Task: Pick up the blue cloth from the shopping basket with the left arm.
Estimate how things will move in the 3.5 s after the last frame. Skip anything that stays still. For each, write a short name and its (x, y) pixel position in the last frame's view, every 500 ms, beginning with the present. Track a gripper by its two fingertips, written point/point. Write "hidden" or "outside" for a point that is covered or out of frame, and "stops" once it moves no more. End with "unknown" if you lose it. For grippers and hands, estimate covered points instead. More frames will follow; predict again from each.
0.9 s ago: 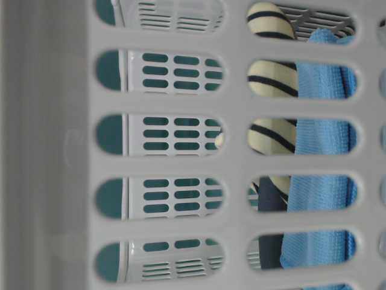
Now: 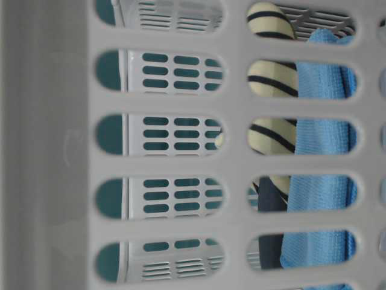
blue cloth: (338, 164) (338, 164) (338, 164) (341, 168) (341, 169) (266, 155) hidden hidden
robot gripper: outside outside (280, 155)/(236, 176) (349, 169)/(303, 171) (362, 171)/(340, 169) (276, 156)/(265, 157) outside outside

